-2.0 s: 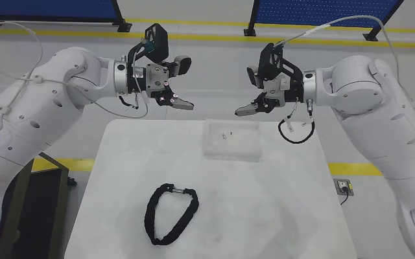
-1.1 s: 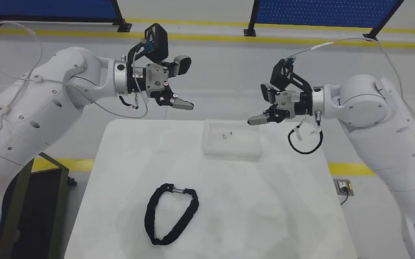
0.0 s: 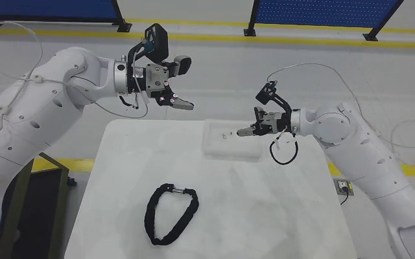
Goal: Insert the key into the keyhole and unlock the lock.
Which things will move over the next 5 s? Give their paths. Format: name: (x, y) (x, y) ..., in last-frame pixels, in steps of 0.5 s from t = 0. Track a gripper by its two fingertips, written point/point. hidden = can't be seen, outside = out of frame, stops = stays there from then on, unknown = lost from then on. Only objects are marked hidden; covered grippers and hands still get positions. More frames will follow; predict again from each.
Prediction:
robot's right gripper: (237, 135)/(252, 115) (218, 136)/(238, 124) (210, 131)/(236, 124) (207, 135)/(234, 131) (206, 136)/(235, 133) (208, 138)/(236, 136) (215, 137)/(231, 136) (216, 137)/(227, 137) (220, 138)/(224, 138) (223, 134)/(223, 134) (228, 133)/(228, 133)

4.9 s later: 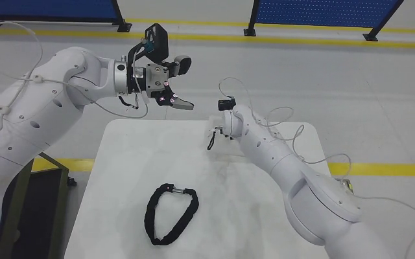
robot's left gripper: (189, 62)/(194, 108) (189, 62)/(194, 108) (189, 62)/(194, 108) (189, 62)/(194, 108) (189, 62)/(194, 108) (189, 62)/(194, 108) (176, 94)/(183, 131) (172, 138)/(173, 175) (175, 149)/(174, 186) (172, 152)/(172, 187) (175, 168)/(169, 206)
robot's right gripper: (227, 133)/(228, 133) (234, 136)/(235, 136) (231, 136)/(232, 136) (218, 141)/(219, 141) (228, 154)/(229, 154) (238, 153)/(238, 153) stops

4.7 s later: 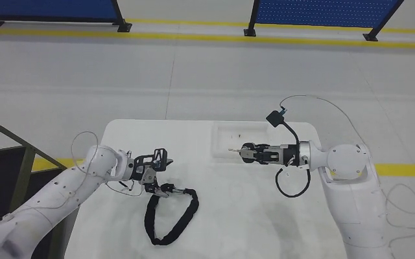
black chain lock: (170, 213) (170, 213) (170, 213) (172, 212) (182, 199) (193, 188) (202, 182) (210, 177) (221, 177) (228, 174) (228, 174)
small metal key: (237, 150) (237, 150) (237, 150) (237, 150) (234, 156) (234, 167) (236, 179) (239, 190) (247, 187) (256, 175) (257, 172)
robot's left gripper: (171, 160)/(168, 197) (179, 170)/(171, 207) (183, 175)/(177, 203) (183, 186)/(183, 186) (199, 176)/(199, 176) (209, 170)/(209, 170) (212, 166)/(212, 167) (215, 161)/(215, 162) (235, 161)/(235, 161) (240, 157)/(240, 158) (240, 157)/(240, 157)
robot's right gripper: (238, 153)/(238, 153) (238, 153)/(238, 153) (238, 153)/(238, 153) (238, 153)/(238, 153) (238, 154)/(238, 154) (235, 175)/(235, 175) (235, 179)/(235, 179) (238, 200)/(238, 199) (246, 190)/(247, 189) (256, 178)/(257, 178) (257, 176)/(258, 176)

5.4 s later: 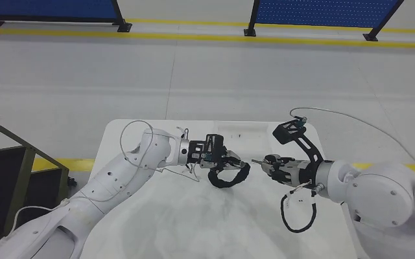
black chain lock: (228, 174) (234, 174) (237, 174) stops
small metal key: (261, 163) (263, 165) (261, 169) (262, 169) (264, 168) (265, 168) (267, 167) stops
robot's left gripper: (242, 159)/(242, 160) (247, 156)/(247, 157) (251, 156)/(251, 156) (254, 155)/(253, 156) (256, 157)/(256, 158) (256, 158)/(256, 158) (257, 159)/(257, 159) (258, 158)/(258, 159) (258, 158)/(258, 159) (256, 157)/(256, 158) (255, 160)/(255, 160)
robot's right gripper: (261, 166)/(261, 165) (263, 168)/(263, 168) (261, 172)/(262, 172) (264, 172)/(264, 172) (264, 171)/(264, 171) (265, 171)/(266, 170) (267, 170)/(267, 170) (268, 170)/(269, 170) stops

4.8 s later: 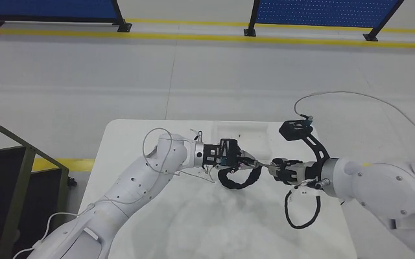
robot's right gripper: (268, 169)/(269, 169) (269, 174)/(270, 173) (267, 176)/(268, 176) (267, 174)/(268, 174) (268, 171)/(268, 171) (269, 170)/(269, 170) (269, 169)/(269, 169) (266, 171)/(266, 171) (263, 169)/(264, 169) (256, 169)/(273, 164) (254, 183)/(286, 152)

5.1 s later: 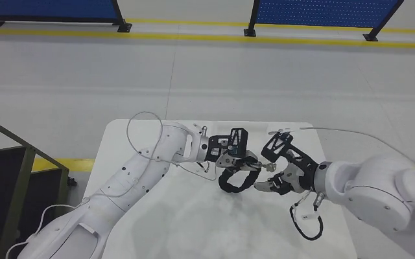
black chain lock: (240, 177) (231, 175) (223, 177) (222, 179) (222, 180) (222, 180) (221, 179) (221, 178) (220, 178) (226, 187) (222, 190)
small metal key: (267, 166) (259, 164) (252, 165) (251, 168) (250, 171) (248, 171) (248, 169) (247, 167) (246, 170) (247, 173) (239, 169)
robot's left gripper: (258, 161)/(258, 161) (252, 162)/(252, 162) (240, 162)/(240, 162) (238, 164)/(238, 164) (240, 167)/(239, 167) (239, 165)/(239, 166) (238, 164)/(238, 165) (236, 162)/(236, 163) (237, 163)/(237, 164) (239, 164)/(239, 164) (225, 165)/(225, 165)
robot's right gripper: (254, 189)/(282, 153) (256, 195)/(279, 154) (256, 190)/(278, 146) (258, 190)/(267, 140) (254, 170)/(254, 165) (252, 177)/(253, 159) (250, 173)/(250, 161) (248, 174)/(248, 160) (246, 172)/(246, 172) (247, 178)/(247, 177) (247, 198)/(259, 161)

